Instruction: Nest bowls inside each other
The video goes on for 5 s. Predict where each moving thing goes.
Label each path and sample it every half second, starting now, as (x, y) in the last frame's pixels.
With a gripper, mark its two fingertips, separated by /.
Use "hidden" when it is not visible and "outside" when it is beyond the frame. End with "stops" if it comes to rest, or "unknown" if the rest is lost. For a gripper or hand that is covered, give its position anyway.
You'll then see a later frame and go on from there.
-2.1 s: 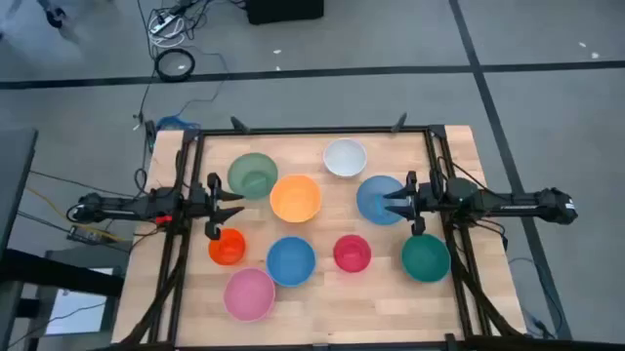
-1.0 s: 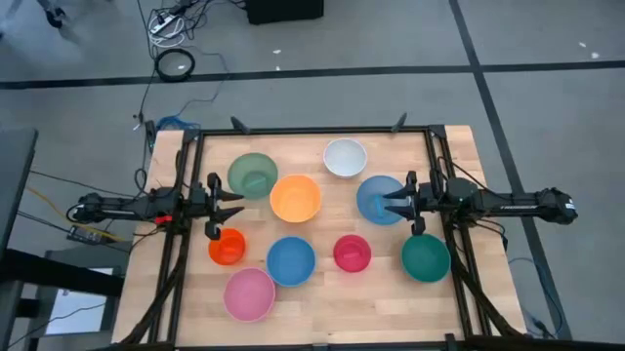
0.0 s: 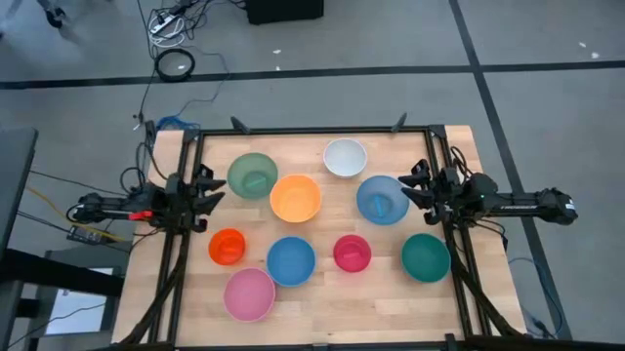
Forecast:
robot's left gripper: (224, 183)/(223, 193) (216, 173)/(214, 183) (220, 171)/(219, 180) (230, 175)/(230, 184) (236, 177)/(240, 187) (247, 191)/(249, 201) (247, 192)/(250, 202) (251, 190)/(253, 200) (260, 174)/(263, 185) (262, 168)/(266, 178) (262, 168)/(267, 178)
robot's right gripper: (402, 189)/(399, 179) (403, 188)/(400, 178) (397, 181)/(396, 173) (386, 181)/(388, 173) (385, 166)/(391, 159) (389, 171)/(396, 164) (399, 184)/(407, 177) (417, 189)/(427, 186) (410, 194)/(419, 192) (400, 197)/(409, 196) (400, 199)/(404, 198)

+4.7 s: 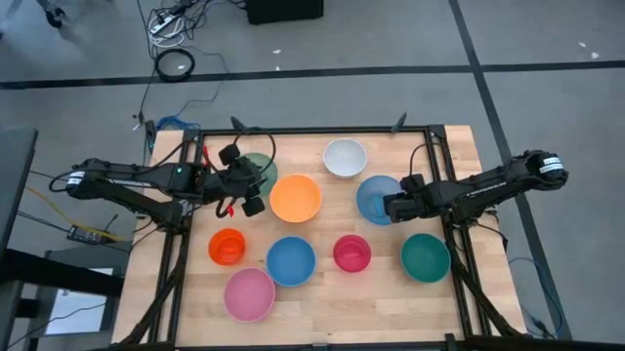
translucent blue bowl: (382, 200) (376, 198) (351, 188) (296, 171) (259, 164) (251, 166) (256, 168) (256, 172) stops
robot's left gripper: (262, 168)/(267, 178) (259, 166)/(264, 176) (239, 158)/(244, 168) (238, 152)/(244, 162) (233, 147)/(235, 156) stops
robot's right gripper: (399, 198)/(407, 197) (401, 196)/(401, 196) (367, 176)/(367, 176) (305, 148)/(305, 148) (266, 140)/(266, 140) (263, 154)/(263, 154) (268, 154)/(269, 153) (268, 160)/(274, 156) (274, 166)/(280, 162) (269, 143)/(275, 138) (269, 155)/(275, 150)

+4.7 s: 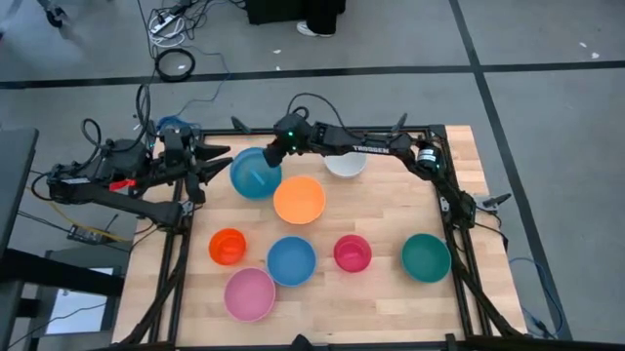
translucent blue bowl: (256, 174) (255, 175) (255, 177) (260, 186) stops
light orange bowl: (299, 200) (300, 200) (301, 201) (311, 204) stops
robot's left gripper: (230, 148)/(232, 158) (230, 148)/(232, 158) (230, 149)/(232, 159) (230, 149)/(232, 160) (229, 162)/(233, 171) (236, 182)/(241, 191) (230, 185)/(237, 192) (238, 185)/(243, 193) (237, 183)/(242, 191) (238, 186)/(243, 194) (250, 174)/(254, 182)
robot's right gripper: (268, 147)/(274, 142) (270, 158)/(276, 153) (274, 165)/(276, 164) (276, 168)/(279, 166) (285, 163)/(291, 157) (305, 167)/(310, 158) (321, 179)/(327, 170) (320, 182)/(327, 173) (321, 185)/(327, 175) (321, 189)/(327, 179) (339, 178)/(346, 171)

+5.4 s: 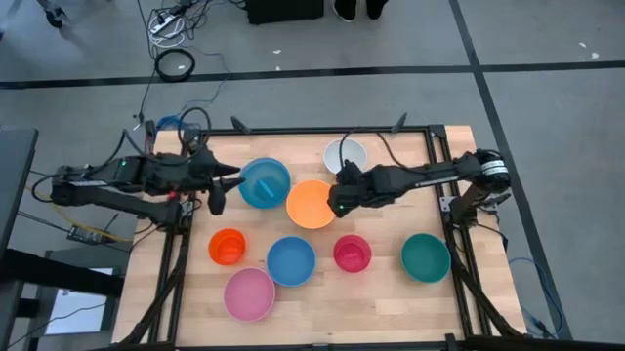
light orange bowl: (311, 204) (311, 204) (311, 204) (314, 208) (302, 204) (279, 190) (261, 181) (262, 189) stops
robot's right gripper: (346, 191)/(353, 186) (334, 197)/(342, 193) (332, 201)/(340, 197) (334, 199)/(337, 198) (320, 187)/(320, 187) (284, 160)/(284, 160) (275, 168)/(276, 167) (282, 176)/(289, 170) (304, 219)/(309, 210) (304, 247)/(310, 237) (305, 251)/(311, 241)

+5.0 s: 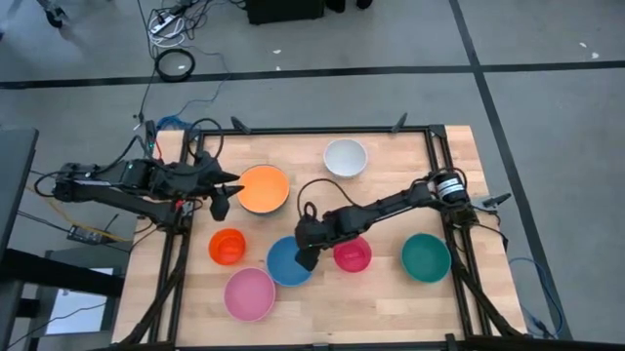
solid blue bowl: (291, 261) (286, 253) (281, 244) (267, 184) stops
robot's left gripper: (240, 178)/(244, 187) (240, 178)/(244, 187) (240, 178)/(244, 187) (244, 176)/(248, 185) (244, 176)/(248, 185) (243, 187)/(246, 195) (238, 200)/(241, 207) (231, 250)/(232, 258) (230, 271)/(234, 280) (230, 276)/(235, 284) (235, 284)/(236, 285)
robot's right gripper: (305, 251)/(311, 241) (308, 245)/(308, 245) (286, 221)/(286, 221) (275, 168)/(275, 168) (269, 180)/(271, 178) (274, 184)/(281, 178) (287, 184)/(293, 177) (309, 186)/(314, 176) (338, 206)/(345, 195) (339, 210)/(346, 200) (339, 211)/(346, 200)

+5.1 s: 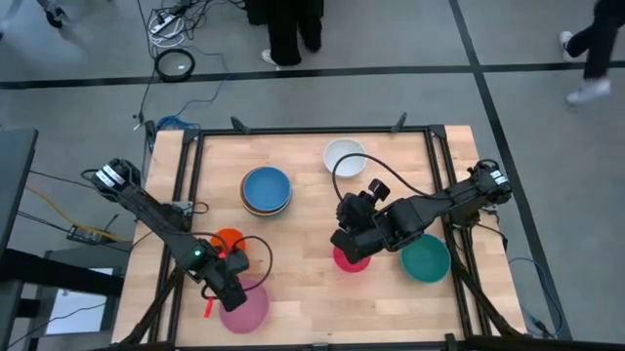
light pink bowl: (244, 306) (260, 268) (268, 215) (266, 205) (264, 194) (264, 188) stops
robot's left gripper: (237, 285)/(237, 285) (260, 246)/(260, 247) (249, 171)/(249, 171) (256, 163)/(256, 163) (255, 166)/(255, 166) (257, 165)/(259, 169) (254, 160)/(257, 168) (272, 151)/(275, 158) (269, 160)/(272, 167) (264, 156)/(266, 164) (248, 177)/(249, 186)
robot's right gripper: (339, 210)/(346, 200) (338, 208)/(346, 198) (338, 207)/(346, 197) (338, 208)/(346, 197) (338, 208)/(345, 197) (338, 208)/(345, 197) (338, 207)/(346, 197) (338, 206)/(346, 196) (338, 207)/(346, 197) (366, 215)/(375, 207) (398, 253)/(406, 246)

